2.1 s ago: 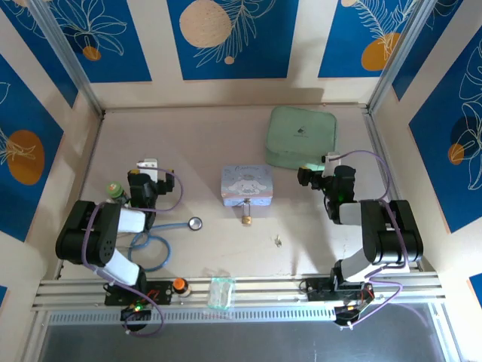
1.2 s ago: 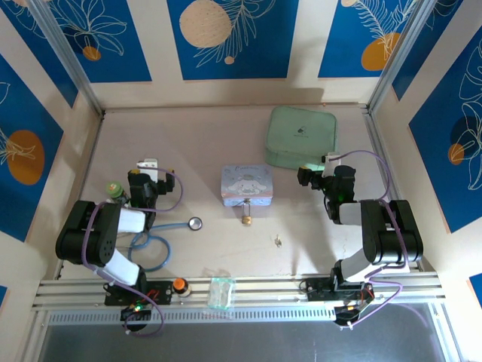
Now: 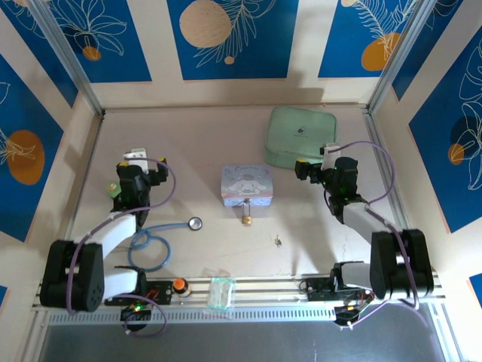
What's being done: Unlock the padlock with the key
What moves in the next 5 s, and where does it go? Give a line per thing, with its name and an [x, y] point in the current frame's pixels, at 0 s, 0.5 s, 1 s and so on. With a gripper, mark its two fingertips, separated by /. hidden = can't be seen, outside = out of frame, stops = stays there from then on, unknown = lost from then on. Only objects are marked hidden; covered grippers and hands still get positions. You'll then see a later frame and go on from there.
robot's left gripper: [130, 162]/[158, 159] [158, 172]/[180, 164] [209, 204]/[232, 203] [221, 213]/[244, 213] [220, 214]/[243, 213] stops
robot's right gripper: [301, 161]/[326, 158] [298, 168]/[319, 173] [277, 224]/[294, 226] [278, 241]/[289, 241] [278, 245]/[287, 244] [281, 244]/[285, 244] [279, 244]/[284, 243] [278, 227]/[288, 227] [277, 236]/[285, 236] [278, 238]/[286, 237] [281, 244]/[288, 243]

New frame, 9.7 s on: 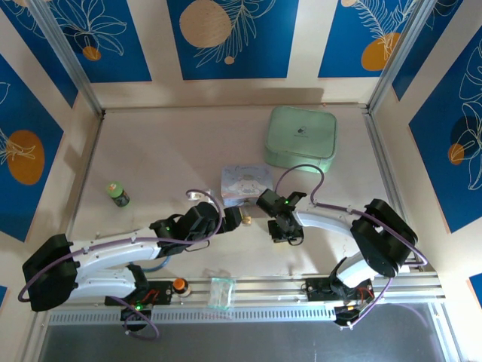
robot's left gripper: [214, 217]/[237, 213] [214, 217]/[237, 213] [220, 216]/[241, 210] [235, 232]/[242, 211] [242, 225]/[240, 204] [237, 219]/[235, 208] [232, 220]/[232, 215] [228, 221]/[229, 220] [227, 214]/[227, 214] [230, 196]/[230, 196] [230, 189]/[230, 189]
robot's right gripper: [281, 239]/[287, 238] [282, 240]/[282, 240] [280, 239]/[280, 239] [256, 214]/[256, 214] [239, 218]/[239, 218] [233, 223]/[233, 223] [233, 223]/[233, 223] [233, 223]/[233, 223] [231, 221]/[251, 219] [234, 206]/[239, 207] [230, 201]/[232, 201]

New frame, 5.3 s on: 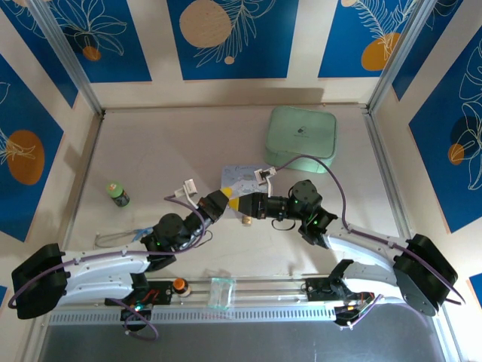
small metal key: [230, 198] [229, 199] [242, 203] [258, 207] [273, 211] [272, 217] [272, 220] [270, 223] [268, 227] [263, 229] [259, 224]
robot's left gripper: [230, 190]/[230, 190] [229, 190]/[229, 190] [229, 192]/[230, 191] [213, 196]/[230, 188] [233, 211]/[252, 212] [237, 215]/[253, 216] [241, 213]/[250, 214] [246, 213]/[251, 214] [245, 214]/[248, 213] [246, 212]/[248, 211] [247, 210]/[248, 209]
robot's right gripper: [229, 202]/[230, 202] [229, 203]/[230, 203] [230, 203]/[230, 203] [249, 205]/[249, 205] [276, 210]/[276, 210] [277, 218]/[277, 218] [277, 220]/[277, 220] [273, 223]/[273, 223] [271, 226]/[271, 226] [264, 226]/[264, 226] [263, 221]/[263, 221]

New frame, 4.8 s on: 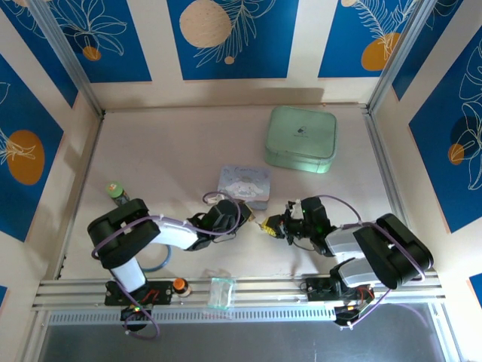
small metal key: [259, 225] [258, 222] [258, 220] [257, 219] [257, 218] [260, 221] [259, 224] [254, 225] [251, 225] [249, 228] [247, 230]
brass padlock: [249, 214] [249, 213] [250, 213] [250, 212] [251, 212] [254, 215] [253, 218] [250, 219] [247, 219] [245, 221] [244, 223]
robot's left gripper: [248, 211]/[248, 209] [248, 210]/[249, 208] [249, 209]/[249, 208] [250, 210]/[250, 209] [251, 210]/[251, 208] [253, 209]/[254, 208] [253, 216]/[253, 214] [249, 215]/[250, 214] [247, 217]/[248, 216] [244, 218]/[245, 217] [244, 220]/[247, 217]
robot's right gripper: [263, 224]/[263, 224] [262, 220]/[262, 220] [263, 219]/[263, 219] [258, 217]/[258, 217] [258, 216]/[258, 216] [260, 214]/[263, 219] [267, 217]/[272, 220] [255, 228]/[260, 225] [253, 231]/[256, 228] [250, 230]/[250, 230] [247, 234]/[247, 234]

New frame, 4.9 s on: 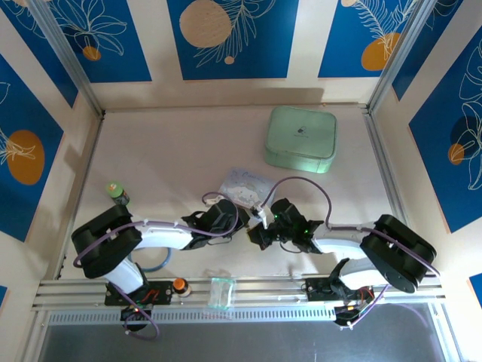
small metal key: [248, 230] [246, 232] [244, 233] hidden hidden hidden hidden hidden [232, 238] [231, 235] [230, 232]
brass padlock: [244, 222] [243, 224] [242, 226] hidden hidden hidden hidden hidden [231, 227] hidden hidden
robot's left gripper: [244, 219]/[247, 217] [243, 222]/[247, 219] [243, 223]/[244, 222] [233, 224]/[236, 224] [226, 226]/[233, 226] [223, 228]/[230, 229] [229, 231]/[237, 233] [216, 220]/[237, 225] [197, 188]/[224, 186] [212, 184]/[234, 184] [209, 184]/[231, 184]
robot's right gripper: [248, 233]/[248, 233] [246, 236]/[246, 236] [245, 239]/[246, 238] [253, 227]/[259, 225] [261, 223]/[267, 222] [265, 224]/[271, 223] [268, 226]/[274, 225] [256, 233]/[268, 229] [234, 234]/[246, 230] [241, 219]/[254, 218] [232, 221]/[245, 220]

